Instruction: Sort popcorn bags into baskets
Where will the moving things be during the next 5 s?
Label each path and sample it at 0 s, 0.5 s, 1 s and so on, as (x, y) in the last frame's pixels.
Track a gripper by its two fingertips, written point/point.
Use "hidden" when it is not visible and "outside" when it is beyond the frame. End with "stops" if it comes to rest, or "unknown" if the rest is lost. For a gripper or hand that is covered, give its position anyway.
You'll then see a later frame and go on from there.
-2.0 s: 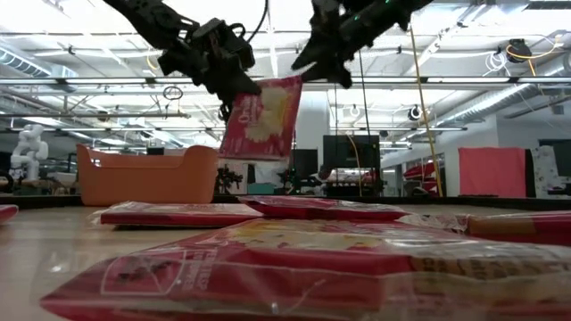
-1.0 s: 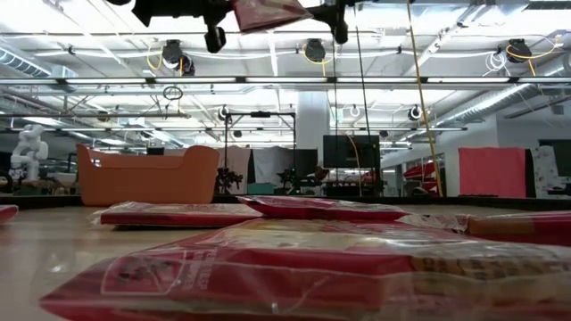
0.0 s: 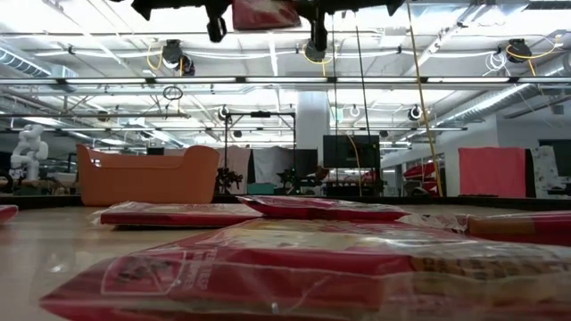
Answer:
red popcorn bag: (266, 11) (263, 4) (260, 1) (261, 1) (246, 9) (220, 23) (200, 30) (201, 10) (177, 49) (163, 88) (154, 124)
robot's left gripper: outside (232, 4)/outside (256, 2)/outside outside outside (220, 1)/outside (191, 43)/(192, 38) (197, 10)/(198, 6) (181, 49)/(183, 46) (151, 85)/(154, 83) (153, 122)/(156, 120)
robot's right gripper: (271, 2)/(271, 4) outside outside outside outside outside/(298, 10) outside/(310, 14) outside/(315, 16) outside/(314, 19) (312, 7)/(313, 26) (311, 10)/(312, 28)

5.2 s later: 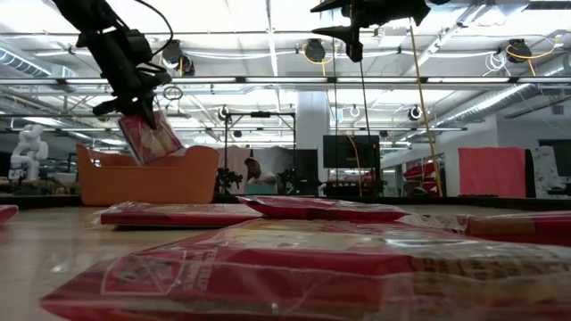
red popcorn bag: (151, 138) (158, 126) (156, 128) (148, 141) (146, 141) (144, 141) (142, 144) (144, 159) hidden hidden hidden
robot's left gripper: (151, 131)/(155, 129) (160, 120)/(163, 118) (144, 120)/(148, 119) (148, 135)/(151, 133) (156, 134)/(159, 132) (145, 132)/(147, 131) (143, 142)/(146, 140) (139, 144)/(148, 141) stops

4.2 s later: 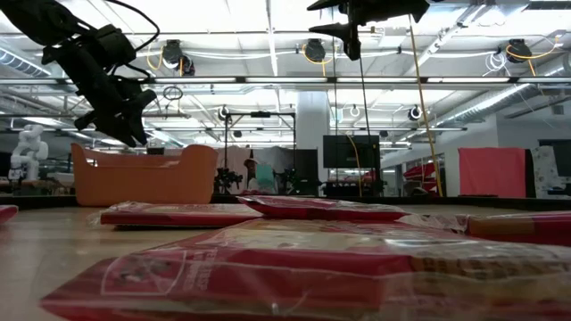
robot's left gripper: (136, 147)/(146, 144) (136, 147)/(145, 145) (143, 145)/(153, 142) (193, 127)/(200, 121) (214, 162)/(223, 157) (213, 147)/(216, 146) (207, 152)/(214, 149) (193, 140)/(203, 136) (172, 172)/(175, 171) (156, 190)/(157, 191) (153, 185)/(154, 185)
robot's right gripper: (308, 10)/(309, 29) (307, 9)/(309, 28) (306, 11)/(308, 30) (305, 21)/(309, 37) (305, 21)/(309, 38) (302, 15)/(306, 33) (303, 21)/(308, 38) (303, 20)/(307, 38) (303, 21)/(307, 38) (302, 18)/(306, 35) (300, 16)/(305, 34)

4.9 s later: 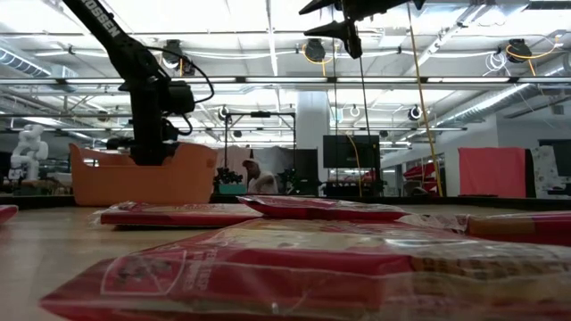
orange plastic basket: (143, 177) (143, 177) (143, 177) (143, 177) (156, 177) (161, 177) stops
robot's left gripper: (152, 184)/(153, 184) (159, 165)/(160, 165) (168, 158)/(169, 158) (173, 192)/(173, 192) (191, 195)/(192, 195) (200, 172)/(200, 172) (179, 118)/(180, 118) (174, 115)/(175, 114) (178, 112)/(179, 110) (180, 108)/(181, 107) (181, 107)/(182, 106)
robot's right gripper: (300, 15)/(305, 33) (301, 17)/(305, 35) (301, 18)/(306, 37) (302, 17)/(307, 37) (302, 17)/(307, 37) (302, 17)/(307, 37) (340, 32)/(348, 52) (483, 56)/(492, 68) outside/(562, 112) outside/(539, 180) (552, 193)/(515, 207)

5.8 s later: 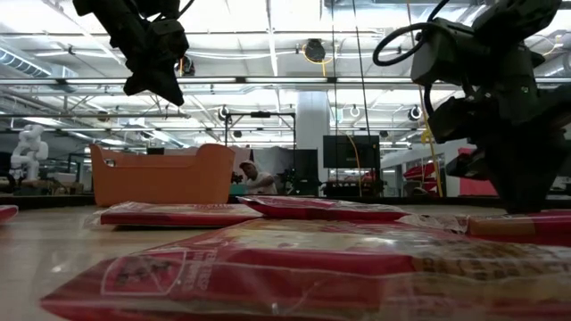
red popcorn bag: (551, 219) (520, 216) (495, 213) (495, 213) (495, 213) (492, 207) (489, 201) (406, 168) (384, 151) stops
red popcorn bag: (325, 209) (318, 209) (312, 209) stops
robot's left gripper: (181, 105)/(182, 104) (181, 105)/(182, 104) (192, 99)/(193, 98) (191, 100)/(192, 99) (191, 100)/(192, 99) (193, 100)/(194, 99) (207, 87)/(208, 86) (254, 72)/(262, 58) (331, 72)/(341, 52) (350, 126)/(356, 108) (364, 141)/(369, 131)
robot's right gripper: (540, 226)/(535, 227) (415, 178)/(415, 178) (362, 129)/(362, 129) (459, 170)/(469, 175) (451, 188)/(461, 195) (488, 214)/(494, 221) (445, 186)/(445, 186) (390, 125)/(390, 125) (379, 94)/(379, 94) stops

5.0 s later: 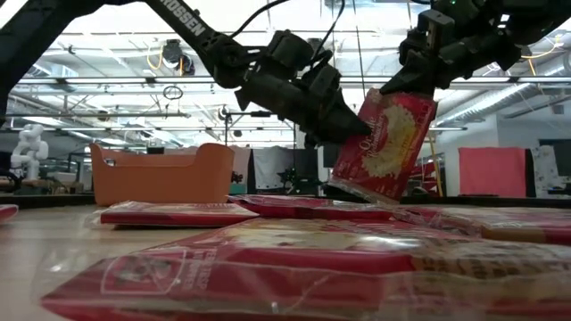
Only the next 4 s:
red popcorn bag: (384, 147) (379, 142) (352, 110) (307, 75) (255, 87) (195, 89) (198, 119) (198, 143) (196, 153)
robot's left gripper: (364, 141)/(369, 131) (366, 134)/(366, 133) (337, 96)/(338, 95) (292, 59)/(293, 55) (251, 78)/(252, 76) (193, 78)/(195, 77) (195, 108)/(197, 107) (197, 129)/(199, 128) (192, 139)/(195, 137)
robot's right gripper: (380, 91)/(380, 91) (377, 97)/(377, 98) (377, 69)/(381, 80) (378, 67)/(382, 79) (378, 72)/(383, 83) (379, 74)/(384, 86) (377, 81)/(382, 92) stops

